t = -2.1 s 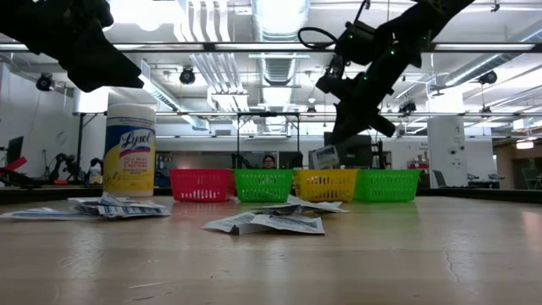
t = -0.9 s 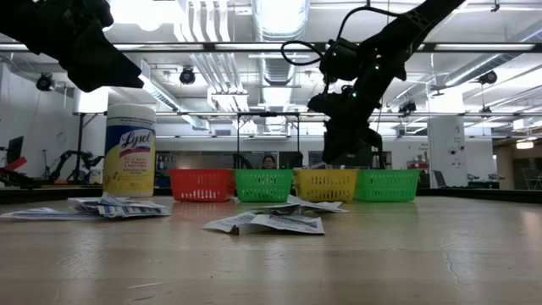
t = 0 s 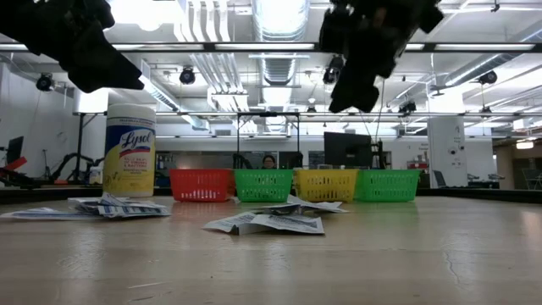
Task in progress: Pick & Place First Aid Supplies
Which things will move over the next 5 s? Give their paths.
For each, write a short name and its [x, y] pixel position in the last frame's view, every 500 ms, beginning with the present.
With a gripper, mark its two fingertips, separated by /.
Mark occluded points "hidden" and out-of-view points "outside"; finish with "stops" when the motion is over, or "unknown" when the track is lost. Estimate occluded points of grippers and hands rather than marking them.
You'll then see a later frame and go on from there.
robot's right gripper: [333, 101]/[331, 111] [347, 129]/[339, 137] [342, 181]/[329, 181] [338, 183]/[325, 184] [309, 176]/[300, 174] [304, 172]/[294, 172] [301, 191]/[291, 190] [302, 193]/[291, 194] [302, 200]/[292, 200] [299, 201]/[296, 201] [298, 202]/[298, 202]

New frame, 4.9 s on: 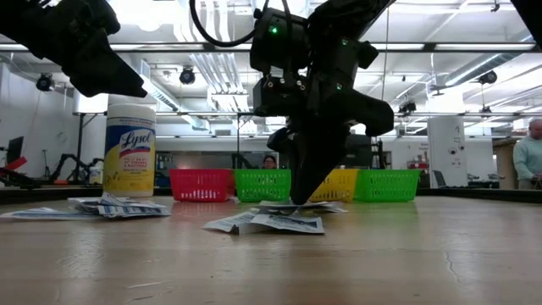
white first aid packet: [311, 204] [319, 187] [326, 169] [327, 162] [324, 162] [326, 194] [326, 202] stops
robot's right gripper: [298, 202]/[298, 202] [306, 186]/[306, 186] [315, 158]/[314, 158] [315, 122]/[315, 122] [323, 123]/[323, 123] [315, 120]/[315, 120] [310, 109]/[310, 109] [312, 102]/[305, 106] [344, 164]/[321, 166] [334, 193]/[313, 189] [337, 205]/[317, 203]

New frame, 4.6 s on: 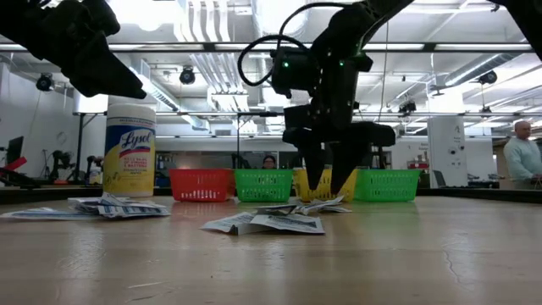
white first aid packet: [326, 202] [327, 202] [328, 202] [333, 169] [339, 136] [316, 89] [305, 74] [311, 107] [316, 140] [323, 161] [325, 173]
robot's right gripper: [334, 193]/[314, 189] [338, 211]/[319, 209] [343, 219]/[329, 218] [349, 201]/[345, 202] [338, 125]/[338, 125] outside [282, 108]/[282, 108] [301, 120]/[301, 120] [312, 140]/[312, 140] [317, 159]/[317, 159] [322, 166]/[322, 166]

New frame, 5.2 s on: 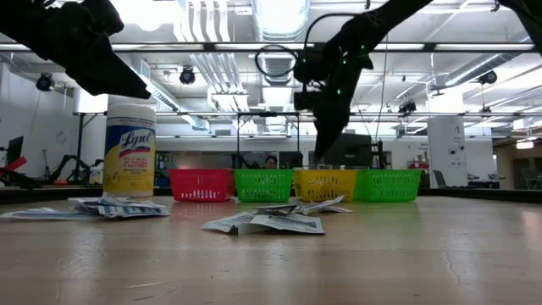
white first aid packet: [319, 205] [319, 205] [319, 205] [318, 205] [317, 204] [297, 199] [275, 179] [293, 149] [310, 119] [322, 124] [329, 154]
robot's right gripper: [316, 159]/[316, 159] [319, 103]/[312, 112] [293, 136]/[288, 144] [298, 189]/[292, 193] [296, 219]/[292, 220] [293, 218]/[293, 218] [266, 151]/[266, 151] [274, 102]/[274, 102] [306, 101]/[306, 101] [335, 111]/[335, 111] [333, 153]/[333, 153]

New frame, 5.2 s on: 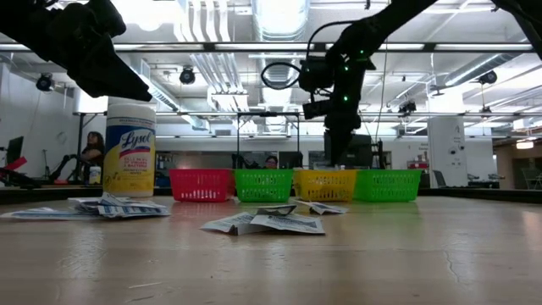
white first aid packet: [332, 165] [330, 172] [329, 184] hidden hidden hidden hidden hidden hidden hidden hidden
white first aid packet: [322, 207] [322, 207] [322, 207] [322, 207] [322, 207] [322, 207] [322, 207] [321, 207] [316, 208] [305, 201] [288, 165]
robot's left gripper: [148, 95]/[146, 87] [148, 95]/[146, 87] [148, 95]/[146, 87] [148, 95]/[146, 88] [148, 95]/[146, 88] [149, 95]/[146, 88] [149, 95]/[146, 88] [148, 97]/[145, 90] [148, 103]/[145, 97] [148, 108]/[145, 103] [149, 109]/[146, 103]
robot's right gripper: [333, 163]/[333, 163] [330, 168]/[330, 168] [327, 168]/[326, 167] [320, 124]/[316, 126] [325, 77]/[313, 82] [308, 123]/[294, 126] [320, 173]/[297, 178] [315, 195]/[294, 197] [313, 222]/[298, 221] [302, 217]/[300, 216] [283, 177]/[283, 177]

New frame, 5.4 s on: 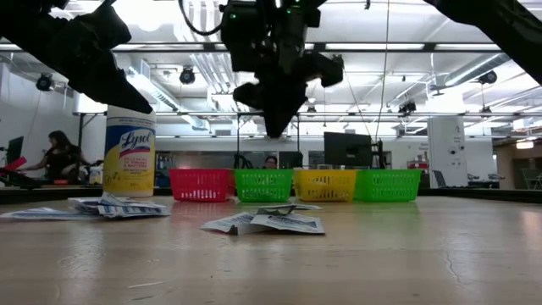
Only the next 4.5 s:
white first aid packet: [274, 137] [289, 139] [303, 141] [316, 145] [318, 157] [321, 169] [324, 179] hidden hidden hidden
robot's left gripper: [149, 108]/[146, 103] [148, 109]/[146, 103] [148, 109]/[146, 103] [148, 109]/[146, 103] [149, 108]/[146, 103] [149, 108]/[146, 103] [149, 108]/[146, 103] [149, 108]/[146, 103] [139, 112]/[131, 105] [129, 88]/[118, 76]
robot's right gripper: [274, 138]/[274, 138] [289, 104]/[289, 104] [305, 117]/[305, 117] [313, 151]/[313, 151] [319, 174]/[319, 174] [316, 171]/[314, 173] [320, 148]/[316, 155] [315, 111]/[304, 120] [314, 119]/[299, 125] [304, 147]/[291, 149]

